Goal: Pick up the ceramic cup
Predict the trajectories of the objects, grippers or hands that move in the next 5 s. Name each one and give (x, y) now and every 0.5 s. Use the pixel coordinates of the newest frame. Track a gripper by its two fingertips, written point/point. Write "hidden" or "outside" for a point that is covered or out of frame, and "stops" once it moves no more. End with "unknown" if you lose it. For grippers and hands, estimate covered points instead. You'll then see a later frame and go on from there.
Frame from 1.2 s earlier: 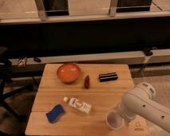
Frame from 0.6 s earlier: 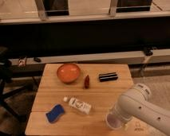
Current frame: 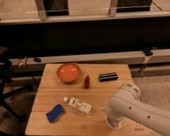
white ceramic cup: (114, 120) (114, 120) (114, 120) (114, 120) (114, 120) (114, 120) (114, 120) (115, 120) (115, 121) (116, 124) (115, 124)
robot's right gripper: outside/(99, 118) (115, 132)/(95, 115) (120, 130)/(101, 113) (117, 130)/(98, 114) (117, 132)/(97, 117) (118, 132)/(98, 117) (118, 133)/(98, 118) (117, 133)/(99, 120) (111, 129)/(104, 124) (108, 127)/(107, 126) (108, 126)/(107, 126)

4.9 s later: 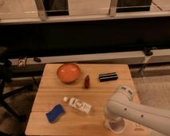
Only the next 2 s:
white ceramic cup: (116, 124) (114, 122) (111, 121) (111, 120) (111, 119)
robot's right gripper: (108, 127)/(107, 126) (106, 125)/(105, 124) (103, 122)/(101, 121) (102, 121)/(101, 120) (102, 121)/(100, 120)

